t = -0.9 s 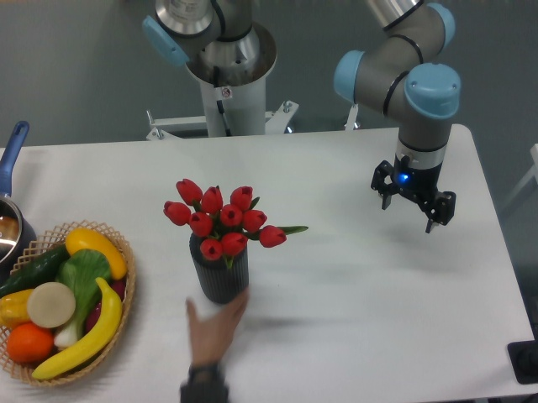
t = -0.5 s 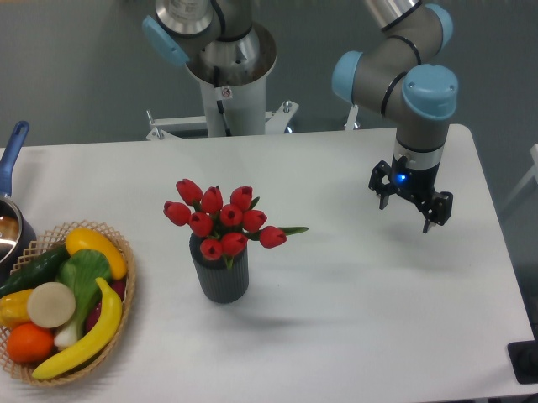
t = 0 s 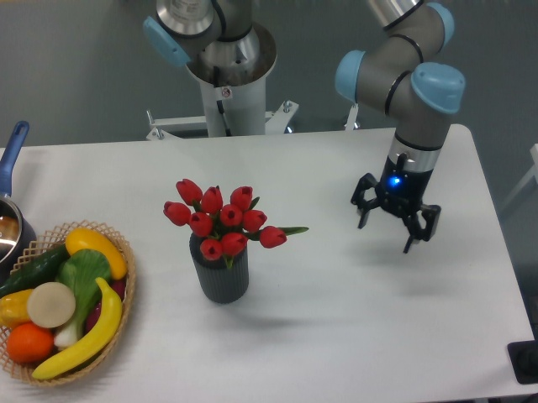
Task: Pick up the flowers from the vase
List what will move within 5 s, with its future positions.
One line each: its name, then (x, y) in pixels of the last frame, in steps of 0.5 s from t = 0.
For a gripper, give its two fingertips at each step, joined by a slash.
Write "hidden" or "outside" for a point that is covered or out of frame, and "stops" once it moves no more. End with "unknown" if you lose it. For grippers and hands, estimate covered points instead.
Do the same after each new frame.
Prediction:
bouquet of red tulips: (225, 225) (225, 225) (225, 225) (225, 225) (225, 225) (225, 225) (223, 226) (220, 227) (231, 218) (244, 209) (269, 198)
gripper: (404, 251)/(362, 229) (355, 270)/(315, 243) (311, 273)/(271, 240) (295, 256)/(255, 222) (262, 237)/(225, 203) (244, 250)/(210, 213) (237, 256)/(205, 220) (222, 247)/(211, 234) (227, 243)/(215, 230) (239, 234)/(224, 218) (260, 223)/(240, 205)

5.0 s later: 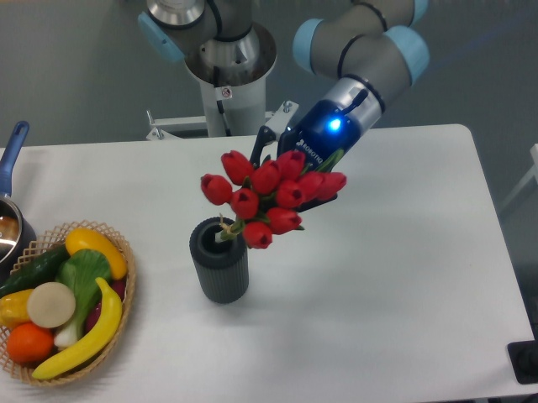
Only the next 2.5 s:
bouquet of red tulips: (269, 198) (324, 191) (373, 197) (378, 241) (370, 272) (368, 284)
gripper: (260, 223)/(240, 205) (302, 206)/(279, 186) (378, 227)/(359, 219) (385, 247)/(368, 243) (388, 263)/(373, 259) (395, 276)/(374, 269)

